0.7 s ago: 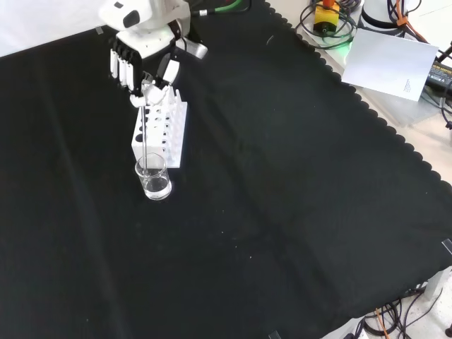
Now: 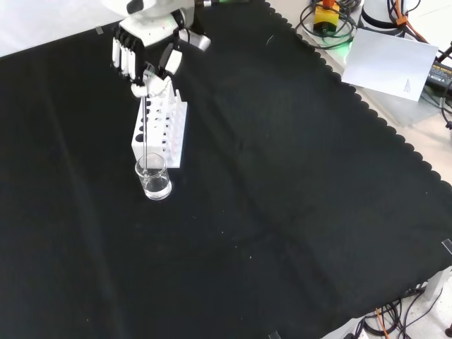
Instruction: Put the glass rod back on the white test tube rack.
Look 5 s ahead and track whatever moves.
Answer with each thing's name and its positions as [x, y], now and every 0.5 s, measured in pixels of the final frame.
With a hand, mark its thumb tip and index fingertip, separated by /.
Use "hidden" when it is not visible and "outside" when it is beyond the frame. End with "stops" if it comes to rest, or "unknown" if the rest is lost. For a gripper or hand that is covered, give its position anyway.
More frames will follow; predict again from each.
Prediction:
glass rod: [145, 129] [142, 103] [138, 77] [149, 69] [162, 65] [166, 66] [164, 70] [161, 74] [160, 76] [159, 80] [160, 85]
white five-fingered robot hand: [151, 89]/[142, 92] [150, 63]/[140, 64] [149, 37]/[138, 35] [160, 29]/[149, 26] [174, 25]/[163, 22] [178, 26]/[167, 24] [174, 31]/[163, 29] [171, 36]/[160, 35] [169, 40]/[158, 39] [168, 45]/[157, 43] [168, 51]/[158, 50]

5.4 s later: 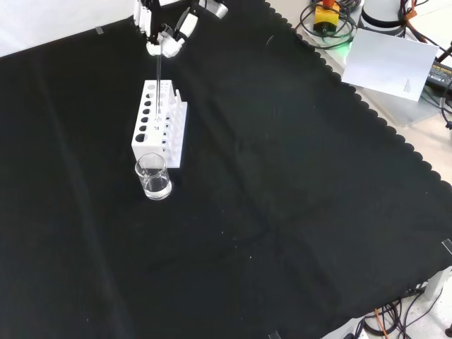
glass rod: [158, 85] [157, 95] [156, 101] [155, 107] [154, 113] [153, 116] stops
white five-fingered robot hand: [166, 50]/[155, 49] [164, 59]/[153, 59] [162, 67]/[151, 68] [160, 75]/[150, 76] [159, 82]/[148, 85] [155, 87]/[145, 89] [149, 86]/[140, 88] [145, 85]/[136, 87] [146, 86]/[134, 87] [152, 86]/[133, 89] [158, 80]/[123, 82]

